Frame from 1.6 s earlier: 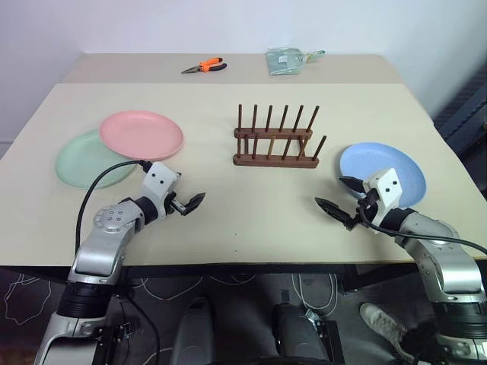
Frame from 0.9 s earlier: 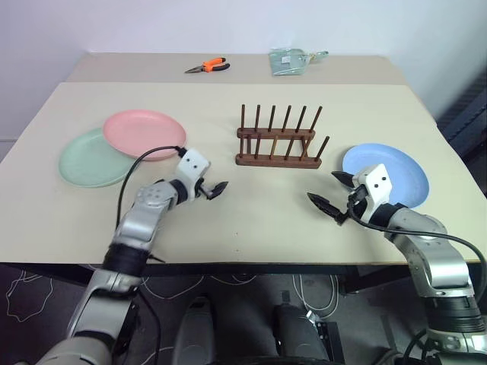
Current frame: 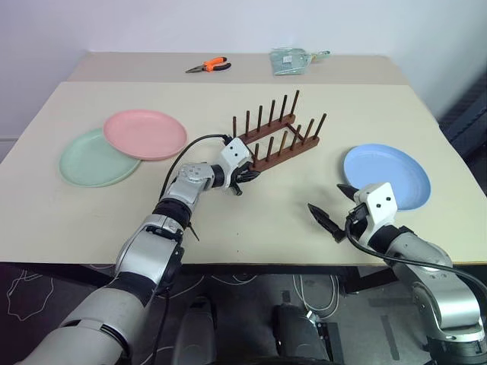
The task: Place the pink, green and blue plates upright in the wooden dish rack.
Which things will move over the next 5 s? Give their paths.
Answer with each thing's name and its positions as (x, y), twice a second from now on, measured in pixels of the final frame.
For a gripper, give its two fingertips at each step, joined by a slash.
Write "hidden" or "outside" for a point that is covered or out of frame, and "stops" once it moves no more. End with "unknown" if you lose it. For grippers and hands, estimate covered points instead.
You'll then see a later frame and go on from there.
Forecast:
wooden dish rack: (278, 137) (277, 156) (277, 172) (281, 168) (279, 149) stops
pink plate: (144, 135) (144, 135) (144, 135) (144, 135) (144, 135) (144, 135) (144, 135) (144, 134) (159, 116) (236, 60) (274, 60)
left gripper: (261, 172)/(251, 160) (247, 191)/(240, 172) (237, 209)/(232, 187) (242, 210)/(239, 204) (246, 180)/(240, 175) (217, 164)/(199, 159) (133, 104)/(88, 112) (114, 131)/(97, 140) (128, 120)/(122, 122) (201, 59)/(196, 60) (210, 85)/(197, 79)
right gripper: (307, 203)/(336, 184) (310, 211)/(333, 193) (312, 215)/(329, 201) (315, 200)/(319, 198) (310, 180)/(315, 177) (304, 184)/(314, 178) (292, 192)/(318, 173) (291, 191)/(317, 172) (288, 182)/(314, 160) (265, 146)/(286, 106) (285, 126)/(300, 102)

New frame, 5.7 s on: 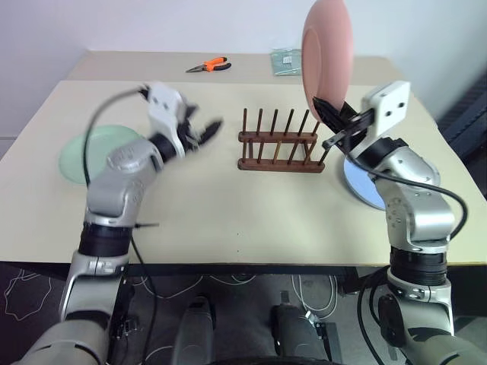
pink plate: (327, 59) (339, 84) (327, 105) (326, 112) (329, 116) (332, 119) (326, 117) stops
green plate: (99, 157) (99, 157) (99, 157) (102, 155) (107, 152) (121, 144) (212, 85) (248, 78) (270, 65) (288, 76) (290, 103)
left gripper: (223, 121)/(198, 106) (255, 178)/(237, 155) (258, 180)/(238, 154) (206, 177)/(190, 159) (141, 173)/(131, 165) (95, 161)/(90, 162) (172, 83)/(167, 82) (205, 54)/(193, 61) (196, 91)/(173, 88) (213, 154)/(191, 137) (234, 180)/(217, 160)
right gripper: (313, 97)/(320, 95) (326, 107)/(333, 105) (333, 104)/(350, 100) (307, 124)/(327, 109) (272, 151)/(293, 122) (246, 174)/(267, 134) (234, 152)/(247, 111) (236, 134)/(240, 115) (256, 96)/(263, 90) (279, 82)/(287, 80) (283, 86)/(290, 86)

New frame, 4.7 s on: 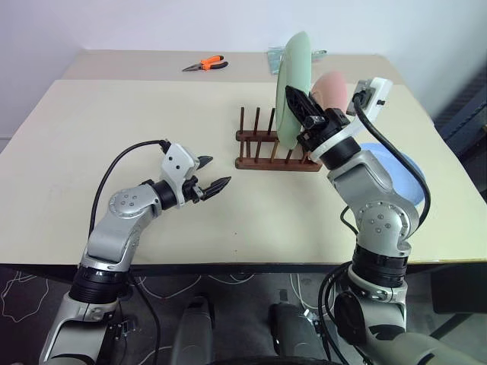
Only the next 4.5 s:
green plate: (293, 90) (289, 111) (288, 116) stops
blue plate: (384, 176) (384, 176) (384, 176) (384, 176) (384, 176) (440, 107) (335, 43) (277, 60) (261, 94) (250, 114)
left gripper: (231, 177)/(214, 157) (236, 182)/(220, 162) (239, 184)/(222, 164) (243, 187)/(227, 166) (249, 189)/(233, 167) (245, 185)/(229, 163) (217, 177)/(200, 158) (209, 177)/(191, 159) (211, 180)/(194, 163) (213, 184)/(196, 167)
right gripper: (286, 87)/(293, 87) (280, 85)/(288, 85) (302, 73)/(327, 65) (345, 143)/(377, 124) (357, 188)/(371, 176) (398, 112)/(405, 108) (334, 19)/(347, 18) (282, 16)/(295, 17) (256, 41)/(270, 46) (239, 59)/(266, 69)

